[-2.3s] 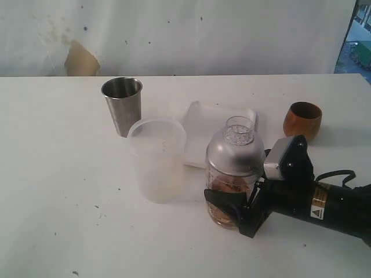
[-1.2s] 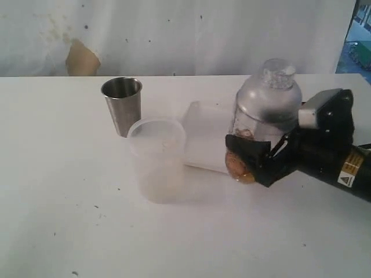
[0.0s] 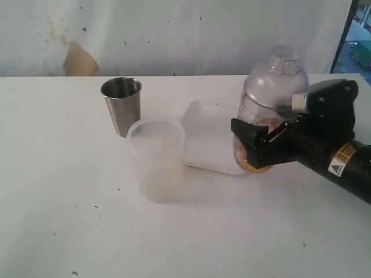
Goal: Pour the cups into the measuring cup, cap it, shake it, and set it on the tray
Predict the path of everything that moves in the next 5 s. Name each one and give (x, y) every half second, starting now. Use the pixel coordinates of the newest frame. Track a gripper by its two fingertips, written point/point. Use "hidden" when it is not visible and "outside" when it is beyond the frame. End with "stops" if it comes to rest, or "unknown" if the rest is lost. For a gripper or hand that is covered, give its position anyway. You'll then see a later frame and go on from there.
clear plastic shaker with brown pieces: (270, 110) (260, 113) (251, 116) (252, 107) (240, 93) (227, 89) (214, 86) (206, 78) (210, 76) (206, 78) (201, 83)
robot's right gripper: (227, 125)/(265, 107) (212, 133)/(250, 110) (212, 132)/(251, 112) (216, 122)/(257, 102) (205, 108)/(244, 85) (201, 91)/(233, 64) (193, 104)/(214, 67) (196, 102)/(212, 60) (202, 102)/(218, 61) (197, 102)/(212, 60) (197, 108)/(206, 65)

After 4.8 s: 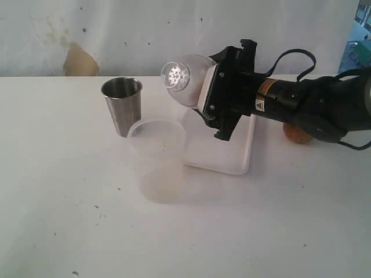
clear plastic shaker with brown pieces: (202, 82) (200, 85) (198, 87) (197, 89) (197, 86) (197, 83) (197, 82) (199, 86) (199, 87) (198, 82) (197, 76)
robot's right gripper: (196, 106)/(207, 63) (199, 108)/(206, 64) (197, 109)/(200, 65) (200, 110)/(197, 67) (200, 104)/(197, 61) (199, 98)/(196, 54) (200, 98)/(194, 54) (202, 102)/(192, 61) (203, 101)/(191, 62) (199, 95)/(188, 55) (200, 87)/(186, 48)

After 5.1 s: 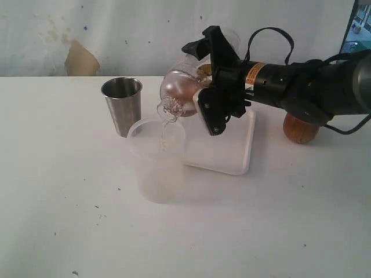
clear plastic shaker with brown pieces: (197, 75) (197, 73) (195, 69) (193, 65) (191, 62) (186, 57) (181, 56) stops
robot's right gripper: (200, 87)/(185, 49) (201, 85)/(184, 48) (198, 79)/(179, 44) (197, 76)/(177, 43) (192, 69)/(172, 37) (187, 59)/(166, 30) (184, 58)/(159, 34) (184, 58)/(158, 33) (183, 59)/(159, 32) stops

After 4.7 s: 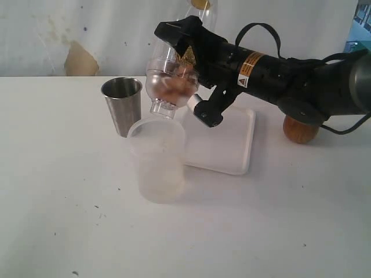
clear plastic shaker with brown pieces: (180, 54) (180, 54) (180, 54) (180, 53) (197, 53) (240, 51) (240, 73) (227, 90) stops
robot's right gripper: (182, 57)/(158, 30) (182, 57)/(158, 30) (183, 54)/(157, 33) (183, 54)/(157, 33) (187, 72)/(169, 37) (219, 42)/(260, 34) (212, 91)/(246, 86) (206, 98)/(238, 92) (205, 98)/(237, 92) (204, 102)/(242, 96) (207, 91)/(248, 84)

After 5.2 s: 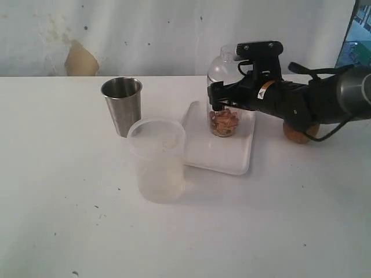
robot's right gripper: (211, 92)/(252, 85) (218, 79)/(264, 72) (243, 43)/(300, 35) outside outside outside outside outside outside outside outside

